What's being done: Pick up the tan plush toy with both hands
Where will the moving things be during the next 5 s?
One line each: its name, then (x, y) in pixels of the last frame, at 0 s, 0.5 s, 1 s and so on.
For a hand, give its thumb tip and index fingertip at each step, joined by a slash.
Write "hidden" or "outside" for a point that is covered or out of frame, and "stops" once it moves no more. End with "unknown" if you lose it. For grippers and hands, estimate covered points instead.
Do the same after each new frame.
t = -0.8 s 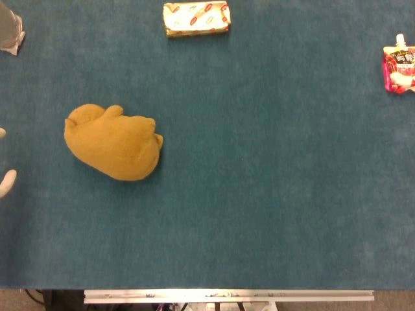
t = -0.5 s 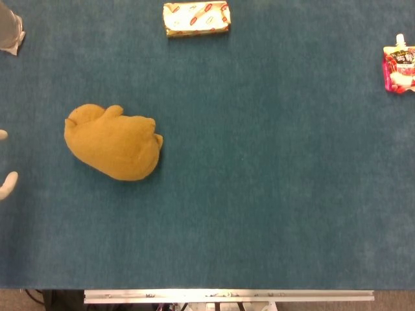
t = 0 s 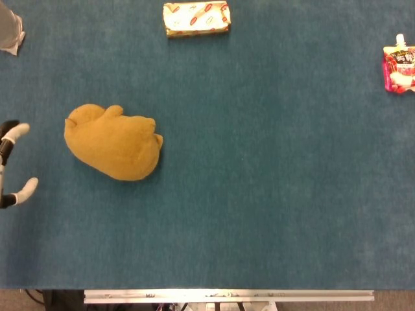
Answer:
tan plush toy: (113, 142) (113, 142) (113, 142) (113, 142) (115, 141) (121, 141) (124, 143) (118, 141) (124, 137) (144, 136) (182, 137)
left robot hand: (35, 180)/(27, 126) (57, 177)/(64, 113) (72, 172)/(92, 107) (72, 166)/(95, 104) (71, 167)/(95, 102) (84, 165)/(107, 101) (95, 160)/(110, 115) (88, 155)/(100, 108) (96, 156)/(102, 106) (117, 159)/(119, 105) (155, 165)/(155, 108)
right robot hand: outside outside outside outside outside outside outside outside outside (358, 164)/(354, 91) (296, 175)/(276, 119)

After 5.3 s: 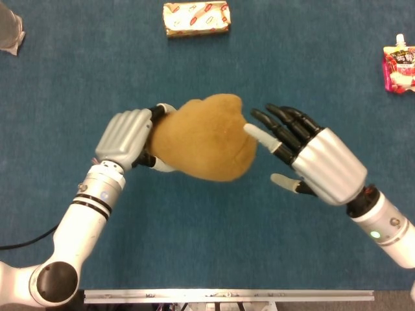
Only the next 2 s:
tan plush toy: (201, 137) (217, 149) (220, 153) (223, 159) (225, 159)
left robot hand: (175, 168)/(174, 111) (190, 179)/(193, 120) (196, 185)/(197, 125) (199, 189)/(200, 129) (200, 190)/(202, 130)
right robot hand: (273, 177)/(246, 127) (259, 176)/(228, 125) (260, 177)/(227, 125) (261, 179)/(231, 138) (263, 179)/(233, 137)

